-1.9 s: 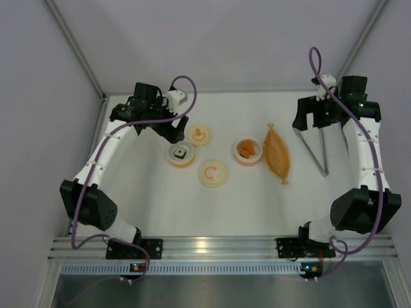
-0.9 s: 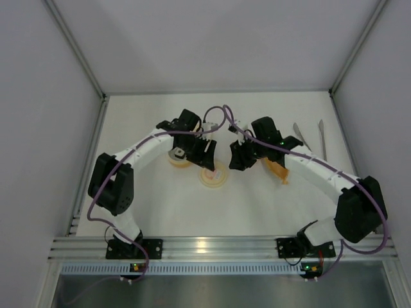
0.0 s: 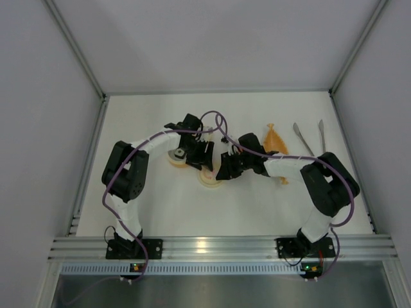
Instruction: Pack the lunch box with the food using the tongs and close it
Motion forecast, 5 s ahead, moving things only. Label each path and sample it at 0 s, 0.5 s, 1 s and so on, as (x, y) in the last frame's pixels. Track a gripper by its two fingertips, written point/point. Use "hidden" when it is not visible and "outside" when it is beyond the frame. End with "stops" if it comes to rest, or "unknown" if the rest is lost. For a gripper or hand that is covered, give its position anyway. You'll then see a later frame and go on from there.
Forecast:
cream lid with pink tab: (211, 175) (210, 174) (210, 173) (209, 172) (211, 170) (221, 156) (248, 141) stops
robot's left gripper: (202, 169)/(213, 170) (203, 170)/(214, 171) (206, 169)/(209, 169) (212, 169)/(213, 169) (211, 170)/(212, 170) (215, 156)/(216, 157) (247, 138)/(248, 139) stops
robot's right gripper: (216, 178)/(218, 177) (215, 178)/(218, 177) (215, 178)/(218, 177) (214, 177)/(217, 176) (215, 173)/(223, 170) (241, 159)/(255, 148) (291, 152)/(312, 148) (289, 154)/(309, 151) (288, 155)/(307, 151) stops

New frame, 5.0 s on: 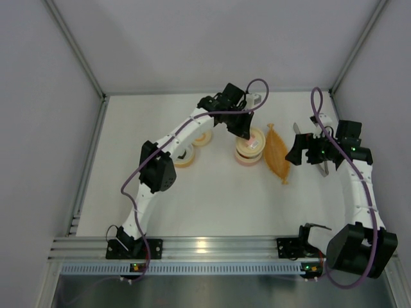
cream lid with pink tab: (250, 142) (249, 147) (249, 146) (249, 146) (249, 146) (249, 146) (249, 146) (250, 147) (249, 149) (245, 154) (239, 156)
pink bowl with orange food: (248, 151) (248, 151) (249, 151) (249, 151) (249, 151) (249, 151) (249, 151) (250, 151) (249, 153) (245, 158) (239, 160)
robot's left gripper: (248, 138)/(249, 139) (246, 143)/(247, 144) (246, 141)/(247, 142) (241, 139)/(254, 144) (200, 109)/(212, 113) (187, 138)/(196, 138) (184, 135)/(192, 134) (182, 134)/(190, 133) (181, 136)/(188, 134) (176, 138)/(185, 135) (174, 140)/(183, 137)
robot's right gripper: (286, 157)/(306, 154) (286, 160)/(305, 158) (285, 162)/(304, 160) (284, 161)/(302, 160) (277, 132)/(293, 121) (251, 136)/(252, 122) (251, 144)/(248, 130) (250, 150)/(249, 144) (248, 150)/(248, 149) (243, 153)/(243, 153) (236, 154)/(237, 154)

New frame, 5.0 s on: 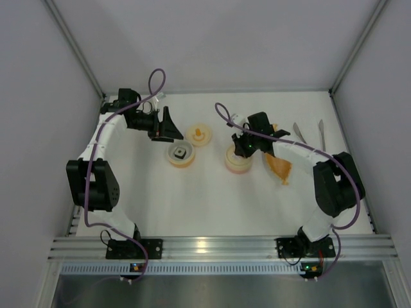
robot's left gripper: (174, 140)/(183, 137) (172, 141)/(182, 139) (170, 141)/(181, 140) (169, 144)/(180, 144) (169, 145)/(180, 144) stops
robot's right gripper: (236, 154)/(236, 153) (231, 157)/(235, 153) (232, 161)/(239, 154) (235, 154)/(241, 147) (233, 158)/(237, 153) (238, 163)/(245, 156) (237, 160)/(245, 152) (233, 163)/(244, 153) (230, 161)/(241, 151) (229, 161)/(240, 151) (228, 156)/(239, 145)

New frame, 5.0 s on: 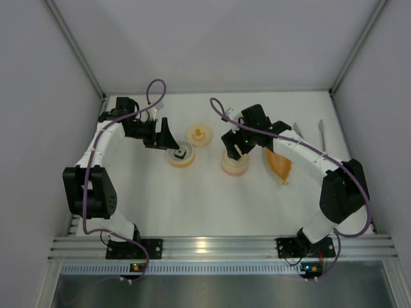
cream lid with pink tab: (235, 158) (235, 158) (235, 158) (235, 158) (235, 158) (236, 159) (243, 153) stops
pink bowl with orange food: (235, 162) (235, 162) (235, 162) (235, 162) (235, 162) (236, 162) (243, 157) stops
cream lid with orange tab: (199, 135) (199, 135) (199, 135) (199, 135) (199, 135) (199, 135) (199, 135) (201, 136) (202, 137) (204, 148) (201, 164)
robot's left gripper: (167, 148)/(179, 147) (167, 148)/(179, 147) (167, 148)/(179, 147) (168, 147)/(179, 147) (166, 146)/(178, 146) (160, 130)/(178, 131) (182, 122)/(199, 127) (189, 124)/(203, 130) (193, 129)/(204, 134) (202, 143)/(208, 148) (192, 168)/(201, 173)
robot's right gripper: (228, 156)/(240, 145) (228, 158)/(230, 156) (232, 161)/(233, 160) (234, 160)/(235, 160) (230, 166)/(232, 166) (229, 168)/(232, 167) (231, 162)/(240, 157) (231, 149)/(241, 142) (233, 150)/(243, 142) stops

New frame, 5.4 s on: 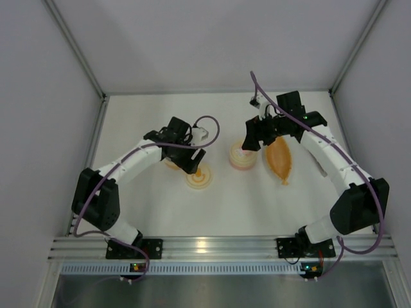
robot's left gripper: (184, 162)/(196, 172) (189, 166)/(194, 182) (199, 170)/(201, 186) (202, 169)/(202, 185) (201, 173)/(201, 185) (201, 177)/(202, 184) (199, 167)/(201, 178) (196, 173)/(197, 186) (199, 170)/(201, 182) (202, 173)/(202, 177) (204, 175)/(204, 175)
robot's right gripper: (243, 147)/(254, 140) (249, 148)/(260, 140) (250, 151)/(261, 144) (251, 152)/(263, 145) (252, 152)/(263, 145) (251, 153)/(262, 146) (251, 157)/(262, 150) (251, 157)/(262, 150) (251, 157)/(261, 150) (251, 158)/(261, 152) (251, 160)/(261, 154)

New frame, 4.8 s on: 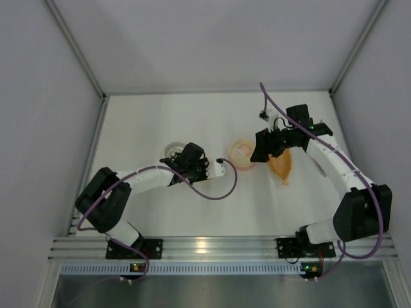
cream lid with orange tab: (203, 169) (207, 172) (206, 174) (205, 177) (205, 178) (205, 178) (205, 175) (200, 162) (175, 146) (177, 151) (176, 151)
robot's left gripper: (204, 175)/(204, 175) (206, 171)/(206, 171) (205, 170)/(205, 170) (205, 174)/(205, 174) (202, 163)/(208, 181) (202, 165)/(206, 180) (206, 174)/(206, 176) (207, 161)/(207, 161) (174, 139)/(174, 140) (175, 147)/(176, 147) (174, 146)/(174, 146)

